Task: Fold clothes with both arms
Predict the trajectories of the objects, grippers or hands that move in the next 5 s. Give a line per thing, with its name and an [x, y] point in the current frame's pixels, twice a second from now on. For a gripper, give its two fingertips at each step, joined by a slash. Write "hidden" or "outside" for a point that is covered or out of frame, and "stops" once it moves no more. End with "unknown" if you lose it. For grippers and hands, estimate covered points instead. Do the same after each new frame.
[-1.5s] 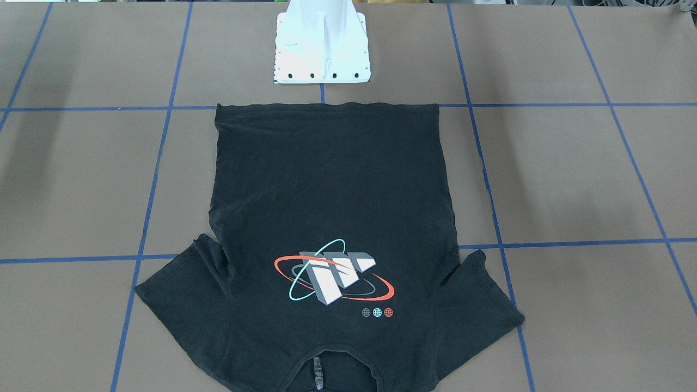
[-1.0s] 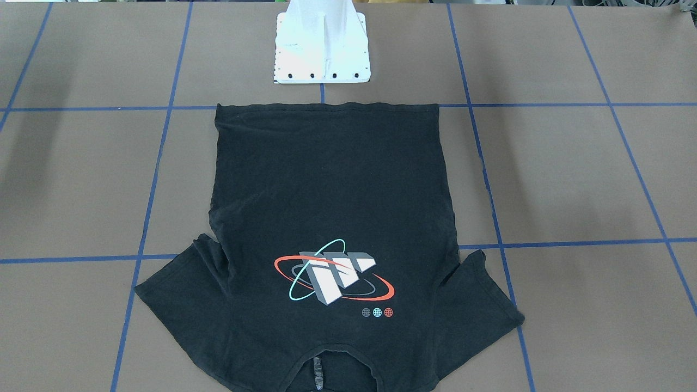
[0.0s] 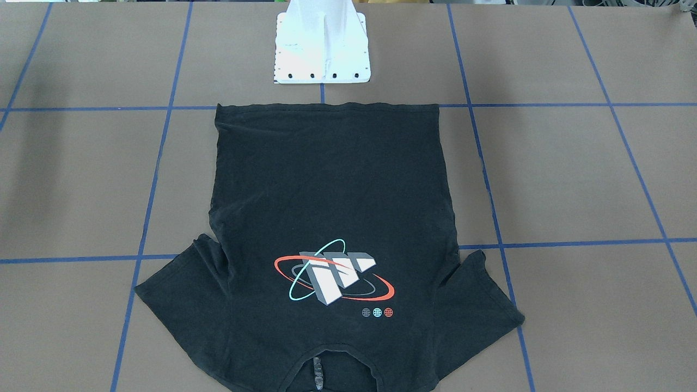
robot's left gripper: outside outside outside [677, 240]/[623, 211] [662, 240]/[610, 211] stops
robot's right gripper: outside outside outside [22, 246]/outside [111, 277]/[69, 280] [146, 291]/[111, 292] [155, 293]/[132, 293] [147, 293]/[144, 293] [150, 295]/[150, 295] [192, 303]/[192, 303] [261, 315]/[260, 315]

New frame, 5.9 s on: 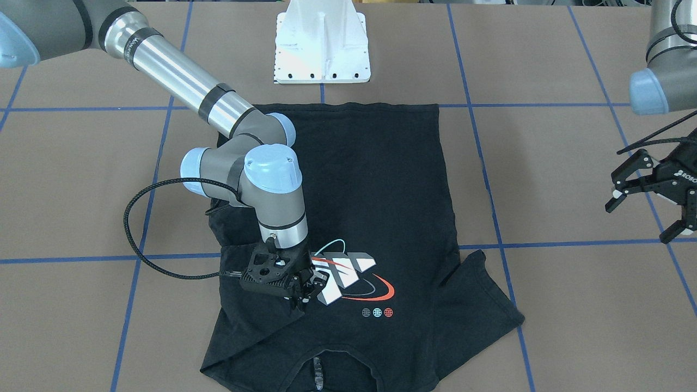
robot's left gripper: [659, 240]/[608, 211] [631, 264]/[579, 242] [585, 309]/[537, 294] [549, 318]/[509, 314] [537, 325]/[506, 324] [531, 328]/[512, 327] [530, 327]/[513, 326] [521, 325]/[519, 325] [510, 321]/[510, 321] [472, 325]/[472, 325] [400, 306]/[400, 306]
robot's right gripper: [301, 308]/[298, 307] [315, 314]/[276, 307] [253, 308]/[207, 303] [142, 272]/[95, 274] [127, 266]/[80, 269] stops

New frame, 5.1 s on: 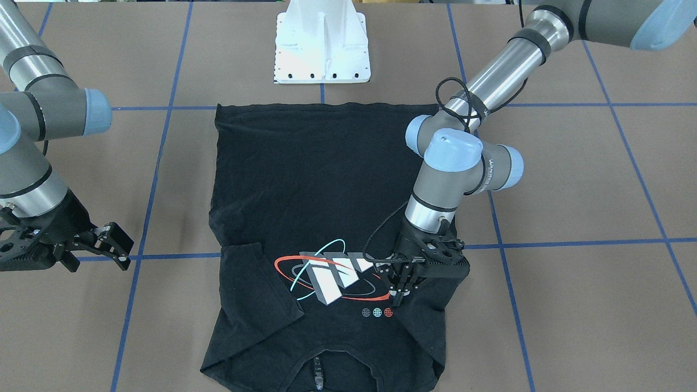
robot's left gripper: [394, 303]/[394, 303] [369, 298]/[369, 298] [380, 303]/[365, 304] [416, 272]/[374, 265] [453, 205]/[415, 191] [472, 159]/[438, 146] [456, 131]/[425, 122] [443, 117]/[416, 110] [444, 116]/[425, 112] [441, 111]/[424, 107] [432, 106]/[424, 104]
robot's right gripper: [127, 267]/[79, 269] [127, 267]/[80, 269] [129, 267]/[82, 269] [152, 249]/[107, 249] [179, 191]/[140, 191] [195, 136]/[160, 136] [208, 116]/[174, 116] stops

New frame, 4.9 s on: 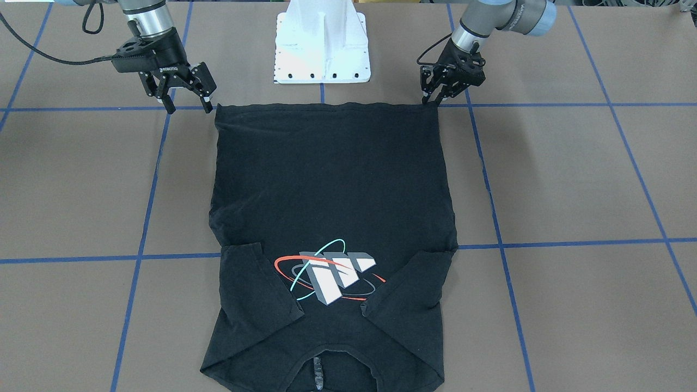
robot's right gripper: [209, 113]/[175, 114] [211, 112]/[177, 113] [220, 106]/[187, 107] [228, 102]/[198, 102] [227, 107]/[204, 106] [228, 105]/[213, 105] [227, 104]/[217, 104] [224, 105]/[218, 105] [222, 109]/[215, 109] [224, 111]/[217, 111] [225, 113]/[222, 112]

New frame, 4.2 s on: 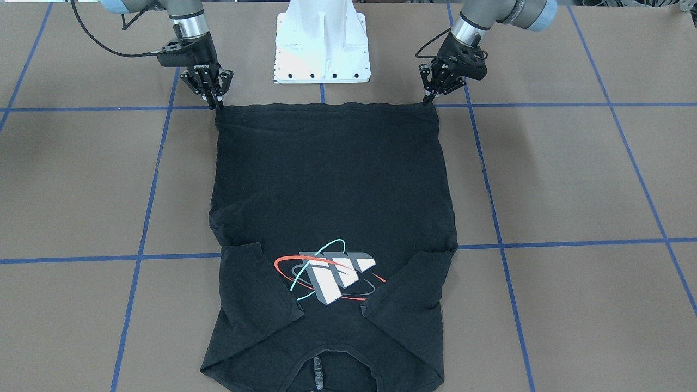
black printed T-shirt: [330, 250] [330, 249] [329, 248] [329, 246] [326, 216] [323, 185] [320, 154] [321, 177] [321, 200] [322, 213] [323, 218]
robot's left gripper: [426, 104]/[425, 104] [425, 104]/[425, 104] [424, 101]/[424, 101] [417, 80]/[417, 80] [413, 19]/[413, 19] outside [417, 37]/[417, 37] [431, 86]/[431, 86] [439, 149]/[439, 149] [448, 189]/[447, 189] [440, 236]/[440, 236]
robot's right gripper: [221, 110]/[215, 110] [226, 112]/[219, 112] [224, 111]/[224, 111] [220, 93]/[220, 93] [213, 37]/[212, 37] outside [211, 12]/[210, 12] [206, 46]/[205, 46] [208, 92]/[207, 91] [198, 142]/[197, 142] [203, 213]/[202, 212]

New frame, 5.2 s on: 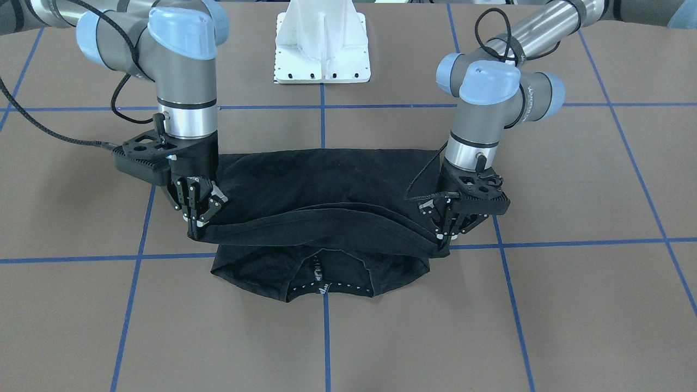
black printed T-shirt: [323, 220] [323, 224] [322, 227] [321, 230] [321, 230] [321, 230] [321, 230] [321, 230] [321, 229] [321, 229] [359, 233]
robot's left gripper: [442, 247]/[442, 247] [454, 265]/[454, 265] [457, 271]/[456, 271] [468, 273]/[447, 269] [491, 222]/[449, 206] [460, 184]/[426, 170] [448, 168]/[416, 156] [443, 167]/[415, 157] [439, 169]/[419, 162] [424, 163]/[419, 161] [428, 155]/[428, 155]
robot's right gripper: [199, 235]/[198, 234] [180, 261]/[179, 260] [175, 272]/[173, 271] [181, 278]/[160, 270] [184, 260]/[138, 249] [180, 230]/[134, 222] [182, 226]/[136, 219] [182, 225]/[136, 218] [182, 226]/[136, 219] [183, 225]/[137, 219] [193, 221]/[148, 216]

